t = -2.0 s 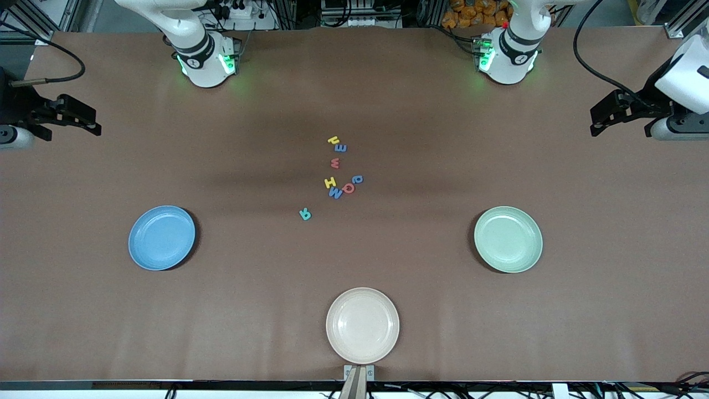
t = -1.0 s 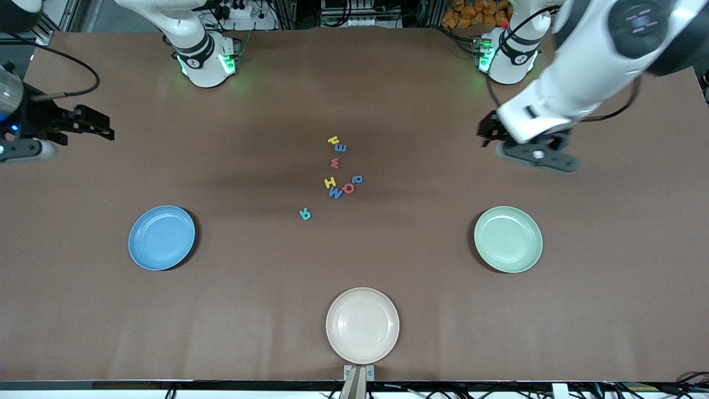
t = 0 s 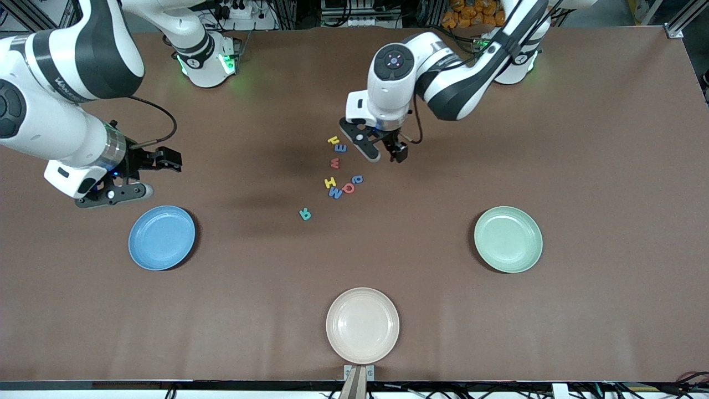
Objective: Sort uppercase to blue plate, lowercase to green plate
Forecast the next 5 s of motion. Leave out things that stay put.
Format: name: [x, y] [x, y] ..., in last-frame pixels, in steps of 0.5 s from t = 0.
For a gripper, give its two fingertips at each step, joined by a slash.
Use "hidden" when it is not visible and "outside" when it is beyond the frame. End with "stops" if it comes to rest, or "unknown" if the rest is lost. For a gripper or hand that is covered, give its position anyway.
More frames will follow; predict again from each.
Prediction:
robot's left gripper: [370, 136]/[391, 159] [354, 143]/[370, 164] [354, 150]/[365, 170] [348, 158]/[357, 174] [354, 171]/[361, 186] [354, 170]/[360, 185] [354, 171]/[360, 185] [354, 174]/[358, 183] [363, 191]/[367, 197] [434, 202]/[441, 208] [500, 216]/[508, 221]
robot's right gripper: [140, 176]/[178, 169] [147, 209]/[184, 202] [142, 222]/[177, 219] [132, 223]/[166, 219] [134, 223]/[168, 220] [136, 223]/[169, 220] [138, 223]/[171, 220] [139, 223]/[172, 220] [140, 223]/[173, 220] [177, 227]/[210, 219] [246, 230]/[275, 216]

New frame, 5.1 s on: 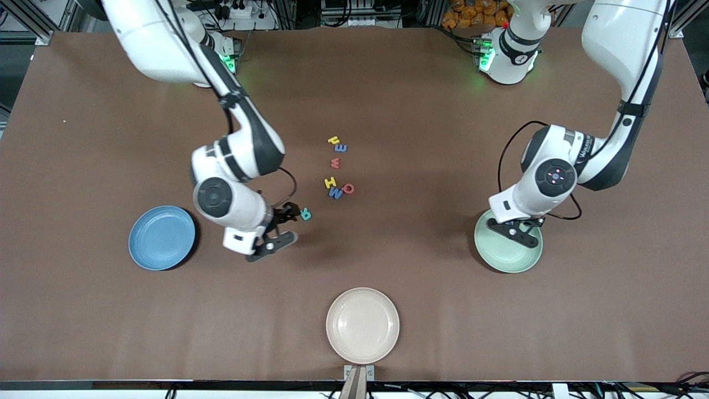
teal letter R: [305, 214] hidden hidden hidden hidden hidden hidden hidden hidden [156, 257] hidden
robot's left gripper: [505, 217]/[513, 221] [504, 224]/[523, 231] [477, 212]/[509, 224] [424, 180]/[456, 188] [396, 162]/[427, 167] [395, 161]/[426, 167] [391, 159]/[422, 165] [376, 151]/[407, 155] [343, 139]/[371, 144] [325, 148]/[352, 153] [323, 159]/[349, 161]
robot's right gripper: [267, 233]/[295, 218] [289, 232]/[314, 216] [291, 224]/[315, 209] [301, 216]/[325, 202] [290, 223]/[315, 210] [289, 222]/[314, 209] [298, 219]/[306, 215] [253, 242]/[262, 239] [158, 259]/[168, 256] [149, 250]/[169, 243] [171, 250]/[200, 241]

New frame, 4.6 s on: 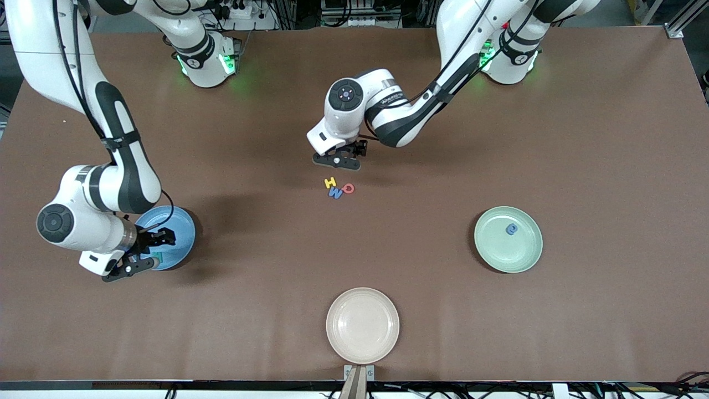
red letter w: hidden hidden hidden hidden hidden hidden hidden hidden [534, 235] [521, 240] [516, 242]
robot's left gripper: [325, 150]/[352, 155] [323, 159]/[349, 161] [323, 161]/[347, 161] [324, 161]/[345, 161] [330, 161]/[339, 161] [327, 169]/[335, 168] [389, 195]/[399, 195] [499, 212]/[509, 214] [530, 230]/[539, 231] [507, 236]/[526, 240] [502, 229]/[535, 235]
robot's right gripper: [150, 250]/[173, 242] [175, 249]/[205, 240] [181, 246]/[210, 237] [182, 245]/[211, 236] [182, 245]/[211, 236] [185, 245]/[214, 236] [232, 239]/[260, 226] [281, 223]/[307, 207] [318, 186]/[345, 172] [317, 181]/[343, 168] [323, 180]/[347, 167]

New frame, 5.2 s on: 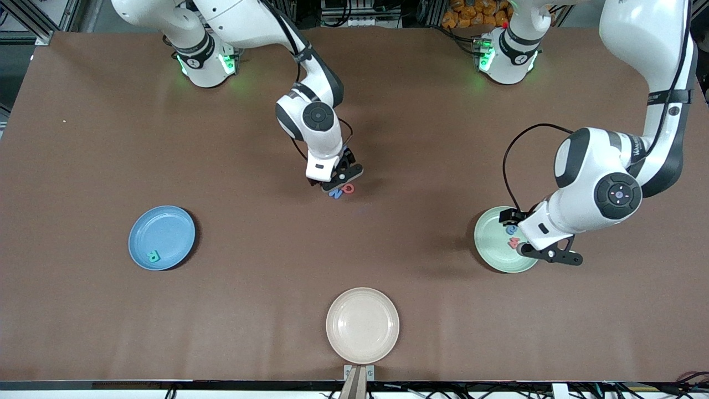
robot's left gripper: [505, 224]/[540, 230] [497, 220]/[531, 228] [482, 211]/[516, 220] [464, 193]/[499, 200] [436, 172]/[468, 181] [387, 144]/[416, 158] [363, 128]/[382, 147] [348, 120]/[357, 143] [346, 134]/[350, 153] [347, 135]/[348, 154] [344, 138]/[344, 156]
robot's right gripper: [321, 183]/[345, 170] [317, 189]/[340, 176] [320, 189]/[338, 179] [325, 186]/[334, 182] [309, 187]/[319, 182] [238, 219]/[247, 212] [166, 237]/[176, 230] [134, 247]/[156, 233] [137, 260]/[165, 243] [138, 258]/[166, 241] [144, 260]/[172, 243]

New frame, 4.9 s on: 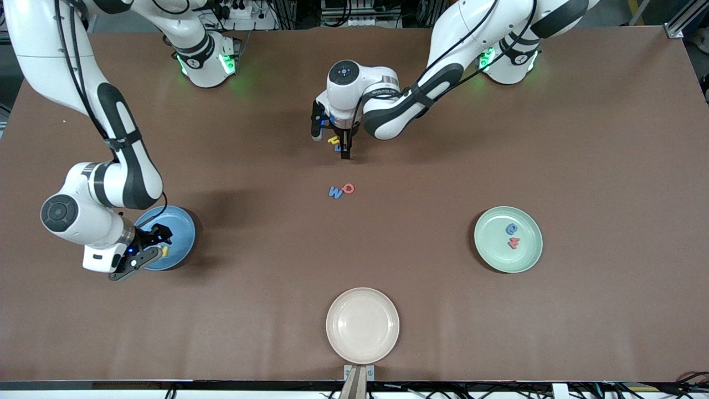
blue letter m: [340, 147] [340, 147] [340, 147] [340, 148] [359, 172] hidden hidden hidden [498, 238] stops
robot's left gripper: [345, 138]/[345, 156] [345, 139]/[344, 157] [343, 140]/[342, 157] [341, 147]/[341, 155] [360, 167]/[361, 175] [449, 175]/[457, 182] [516, 204]/[525, 207] [517, 230]/[525, 232] [505, 234]/[523, 240] [506, 217]/[540, 228] [517, 200]/[556, 208]
robot's right gripper: [140, 260]/[168, 242] [153, 261]/[180, 243] [150, 262]/[178, 244] [142, 262]/[170, 245] [140, 261]/[169, 245] [178, 264]/[207, 250] [266, 241]/[291, 222] [321, 209]/[339, 187] [330, 208]/[343, 184] [339, 207]/[349, 184] [345, 204]/[353, 180]

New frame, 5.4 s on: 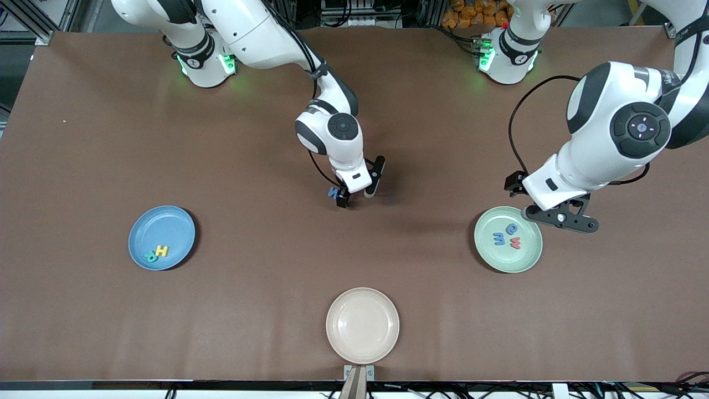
robot's left gripper: [512, 194]/[552, 203] [510, 191]/[550, 200] [494, 185]/[533, 196] [468, 175]/[504, 189] [394, 150]/[426, 166] [340, 127]/[364, 146] [324, 124]/[342, 143] [323, 130]/[340, 149] [328, 130]/[343, 150] stops
robot's right gripper: [345, 203]/[354, 180] [349, 199]/[353, 188] [336, 202]/[340, 193] [261, 219]/[269, 210] [166, 237]/[176, 229] [145, 238]/[162, 227] [109, 237]/[138, 221] [97, 235]/[128, 221] stops

